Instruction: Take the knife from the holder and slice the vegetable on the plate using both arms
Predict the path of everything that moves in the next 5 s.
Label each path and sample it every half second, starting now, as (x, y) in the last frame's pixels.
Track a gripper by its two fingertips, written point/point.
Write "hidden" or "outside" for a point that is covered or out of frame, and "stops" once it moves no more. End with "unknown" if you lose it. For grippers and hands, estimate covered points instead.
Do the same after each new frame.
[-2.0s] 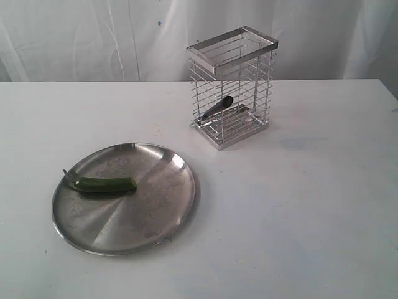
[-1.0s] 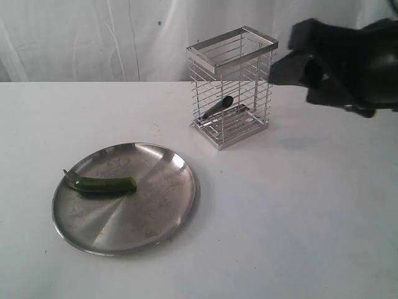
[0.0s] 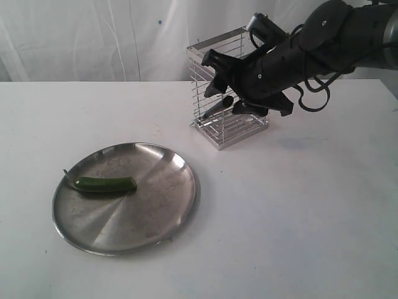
black knife: (215, 109) (212, 109) (210, 109) (207, 108) (211, 94) (221, 72) (231, 72) (228, 89) (216, 111) (203, 105) (200, 101)
wire knife holder: (231, 88) (227, 88) (222, 88) (217, 88) stops
robot's right gripper: (205, 95)/(231, 111) (206, 96)/(225, 108) (214, 102)/(224, 107) (216, 87)/(226, 90) (219, 66)/(229, 66) (230, 38)/(242, 38) (247, 24)/(260, 24) (249, 51)/(263, 49) (234, 91)/(248, 87) (221, 93)/(236, 89) (222, 85)/(236, 81)

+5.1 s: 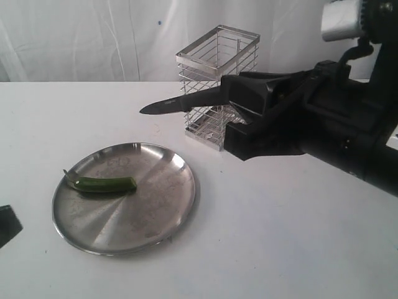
black knife: (199, 100) (165, 70) (152, 35) (148, 56) (144, 77) (142, 93) (144, 109) (152, 138) (158, 175) (147, 183) (138, 189)
robot's left gripper: (12, 218)/(13, 219) (126, 141)/(127, 141) (127, 63)/(129, 63) (137, 59)/(138, 59) (136, 72)/(137, 72) (133, 99)/(135, 99) (135, 101)/(137, 102) (112, 134)/(113, 135) (110, 136)/(112, 136) (110, 135)/(111, 136) (107, 141)/(112, 144)
robot's right gripper: (221, 84)/(236, 81) (183, 53)/(199, 51) (168, 20)/(185, 19) (164, 52)/(180, 51) (161, 104)/(175, 101) (161, 112)/(175, 109) (163, 141)/(177, 136) (169, 158)/(182, 153) (173, 191)/(184, 186) (150, 207)/(163, 200) (156, 218)/(168, 211)

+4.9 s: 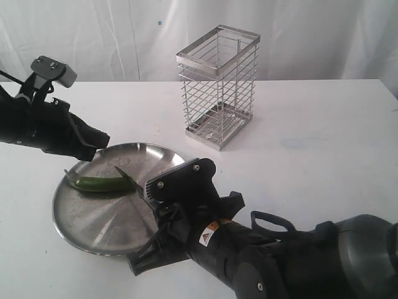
black knife: (138, 189) (140, 188) (141, 188) (141, 183) (147, 179) (148, 188) (148, 186) (137, 196) (150, 190) (149, 190) (148, 192)
round steel plate: (124, 198) (124, 198) (124, 198) (135, 201) stops
green cucumber: (103, 184) (103, 184) (103, 184) (114, 189) (115, 196) (113, 200) stops
robot's left gripper: (109, 140)/(110, 141) (102, 167)/(107, 198) (100, 175)/(104, 197) (109, 182)/(118, 197) (105, 194)/(116, 205) (99, 190)/(118, 206) (97, 180)/(117, 196) (95, 167)/(116, 184) stops
robot's right gripper: (156, 219)/(167, 212) (156, 215)/(168, 208) (156, 214)/(168, 208) (156, 212)/(168, 205) (162, 203)/(174, 196) (164, 215)/(176, 207) (164, 211)/(176, 202) (155, 223)/(167, 213) (164, 219)/(176, 210) (164, 218)/(176, 209) (164, 228)/(176, 218)

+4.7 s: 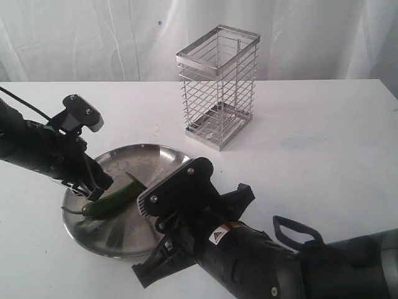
robot's left gripper: (95, 167)/(116, 183) (96, 166)/(117, 181) (126, 155)/(128, 156) (132, 169)/(133, 169) (132, 172)/(133, 172) (131, 171)/(133, 171) (131, 171)/(133, 171) (132, 172)/(134, 172) (132, 174)/(134, 174) (132, 174)/(133, 174) (130, 169)/(132, 170)
robot's right gripper: (162, 219)/(174, 210) (166, 231)/(177, 222) (166, 232)/(177, 223) (166, 232)/(177, 223) (168, 224)/(180, 215) (168, 223)/(179, 214) (163, 224)/(174, 214) (167, 222)/(178, 212) (166, 218)/(178, 209) (163, 224)/(175, 215) (163, 225)/(175, 215)

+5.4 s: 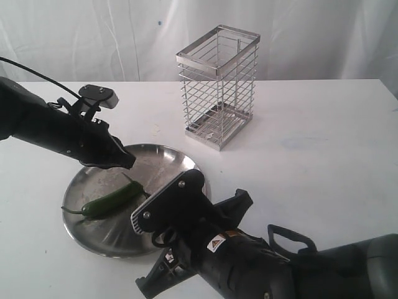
black knife: (146, 194) (146, 193) (146, 194) (146, 194) (144, 196) (137, 203) (136, 198) (132, 197) (133, 198) (130, 201) (129, 200)
green cucumber: (111, 201) (111, 201) (111, 201) (112, 201) (110, 201) (99, 209) (100, 206) (98, 205) (97, 206) (95, 209) (95, 209)
robot's left gripper: (135, 162)/(137, 162) (138, 165)/(139, 165) (138, 169)/(139, 169) (136, 176)/(137, 177) (131, 166)/(133, 167) (127, 145)/(128, 146) (125, 158)/(126, 159) (124, 157)/(125, 158) (123, 170)/(125, 171) (123, 179)/(124, 180) (118, 143)/(120, 144)
robot's right gripper: (165, 229)/(176, 219) (168, 230)/(178, 221) (165, 232)/(176, 222) (165, 233)/(176, 223) (165, 240)/(175, 230) (164, 253)/(174, 243) (160, 234)/(171, 225) (164, 246)/(174, 236) (164, 246)/(174, 236) (162, 249)/(172, 239) (161, 248)/(171, 238)

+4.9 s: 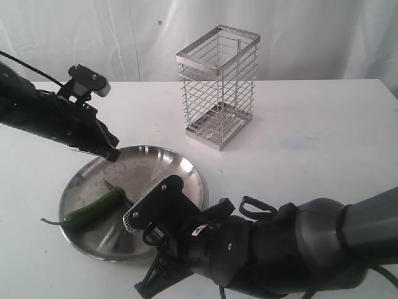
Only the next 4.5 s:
black knife: (127, 201) (136, 197) (138, 194) (136, 194) (133, 193) (133, 194) (133, 196) stops
green cucumber: (93, 210) (101, 206) (103, 204) stops
robot's left gripper: (118, 142)/(120, 143) (110, 173)/(111, 174) (109, 173)/(111, 174) (108, 171)/(112, 174) (107, 170)/(113, 173) (106, 169)/(112, 173) (106, 169)/(112, 172) (106, 169)/(112, 172) (116, 169)/(117, 170) (118, 187)/(120, 188)
robot's right gripper: (161, 248)/(171, 238) (170, 250)/(180, 240) (178, 236)/(188, 226) (173, 231)/(183, 222) (165, 236)/(174, 225) (166, 237)/(176, 226) (169, 243)/(179, 232) stops

